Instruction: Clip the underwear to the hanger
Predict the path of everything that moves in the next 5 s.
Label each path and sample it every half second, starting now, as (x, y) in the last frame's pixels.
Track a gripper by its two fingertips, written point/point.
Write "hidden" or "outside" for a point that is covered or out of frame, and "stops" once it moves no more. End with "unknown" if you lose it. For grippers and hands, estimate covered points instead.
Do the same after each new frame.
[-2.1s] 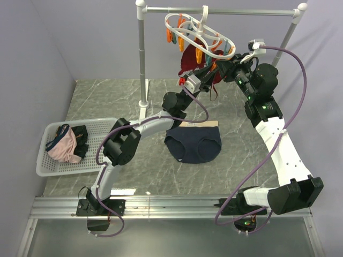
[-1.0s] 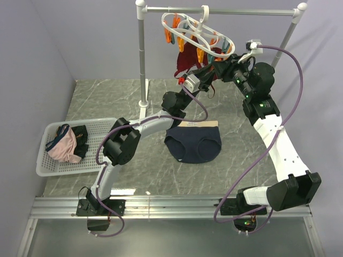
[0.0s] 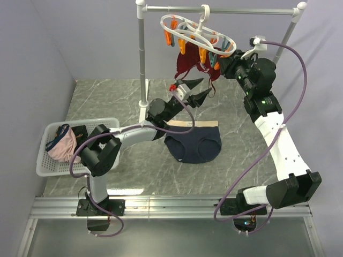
navy underwear with beige waistband: (193, 142) (193, 142) (193, 141) (192, 139) (184, 136) (178, 135) (178, 137) (180, 138) (180, 137) (180, 133) (194, 120)
dark red bra: (198, 61) (199, 60) (198, 61) (200, 61) (208, 62) stops
white clip hanger with orange and teal pegs: (198, 36) (199, 37) (198, 37) (200, 37) (207, 38) stops
robot's left gripper: (204, 79)/(211, 88) (212, 97)/(223, 108) (202, 122)/(217, 126) (202, 125)/(217, 129) (194, 127)/(203, 139) (186, 127)/(194, 140) (190, 132)/(204, 140) (192, 134)/(206, 142) (194, 132)/(202, 137) (192, 132)/(192, 132) (200, 108)/(200, 108)

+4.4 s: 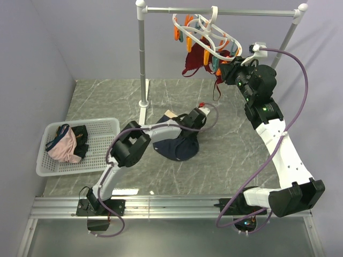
navy underwear with beige waistband: (177, 136) (192, 123) (206, 110) (207, 103) (208, 101) (208, 100) (207, 99) (207, 98) (207, 96) stops
robot's left gripper: (194, 132)/(194, 132) (198, 112)/(198, 112) (210, 96)/(210, 96) (214, 85)/(214, 85) (214, 82)/(214, 82) (215, 82)/(215, 82) (215, 82)/(215, 82) (216, 78)/(216, 78) stops

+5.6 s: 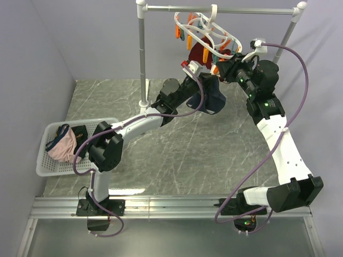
navy underwear with beige waistband: (207, 92) (208, 90) (211, 90) (217, 89) (220, 90) (219, 91) (222, 92) (225, 94) (223, 91) (222, 93) (221, 94)
robot's left gripper: (216, 75)/(216, 75) (218, 72)/(218, 72) (215, 74)/(222, 82) (204, 88)/(212, 99) (189, 76)/(197, 84) (196, 77)/(204, 80) (204, 92)/(210, 96) (213, 86)/(219, 94) (213, 86)/(219, 93) (191, 85)/(199, 92) (205, 92)/(209, 100)
robot's right gripper: (217, 63)/(221, 63) (214, 65)/(222, 65) (220, 65)/(228, 65) (224, 69)/(234, 69) (227, 73)/(238, 72) (231, 77)/(241, 77) (234, 89)/(238, 88) (219, 97)/(227, 97) (219, 96)/(219, 96) stops

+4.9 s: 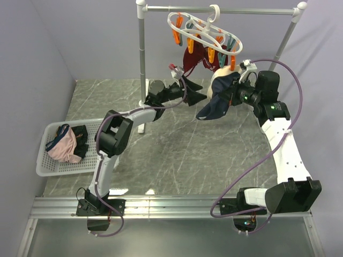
navy underwear with beige waistband: (221, 94) (221, 94) (221, 94) (219, 90) (216, 89) (214, 90) (217, 87) stops
robot's left gripper: (202, 88)/(206, 96) (208, 96)/(210, 101) (210, 100)/(210, 100) (198, 90)/(198, 90) (198, 96)/(198, 96) (201, 96)/(201, 96) (211, 102)/(211, 102) (211, 98)/(213, 101) (204, 99)/(209, 108) (187, 77)/(194, 86) (185, 56)/(194, 63)
robot's right gripper: (220, 94)/(220, 94) (220, 94)/(220, 94) (221, 94)/(221, 94) (222, 92)/(222, 92) (215, 88)/(216, 87) (204, 84)/(204, 84) (210, 81)/(210, 81) (229, 79)/(230, 79) (231, 79)/(232, 79) (232, 73)/(234, 73) (223, 63)/(226, 62)

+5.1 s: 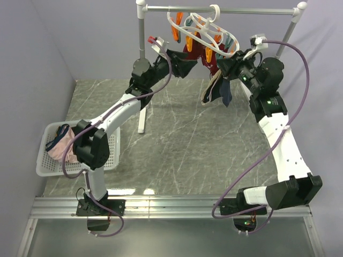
robot's left gripper: (188, 54)/(196, 61) (197, 50)/(205, 54) (200, 48)/(207, 50) (204, 49)/(206, 50) (205, 52)/(206, 52) (206, 51)/(207, 52) (193, 62)/(200, 65) (195, 51)/(203, 56) (199, 52)/(209, 55) (202, 51)/(212, 54) (206, 51)/(210, 52)
robot's right gripper: (218, 59)/(222, 59) (213, 66)/(216, 65) (212, 69)/(215, 68) (208, 67)/(212, 66) (206, 63)/(212, 61) (207, 60)/(209, 59) (206, 58)/(208, 58) (204, 62)/(206, 61) stops

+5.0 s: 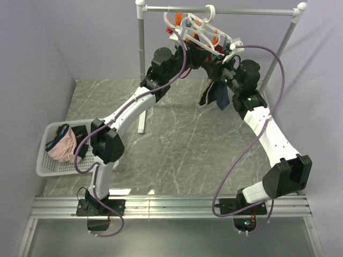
robot's right gripper: (203, 63)/(205, 62) (206, 68)/(212, 65) (208, 89)/(214, 77) (206, 106)/(205, 94) (212, 101)/(208, 89) (210, 100)/(206, 88) (207, 97)/(203, 85) (204, 89)/(204, 88) (204, 88)/(204, 88) (211, 83)/(211, 83) (213, 76)/(213, 76)

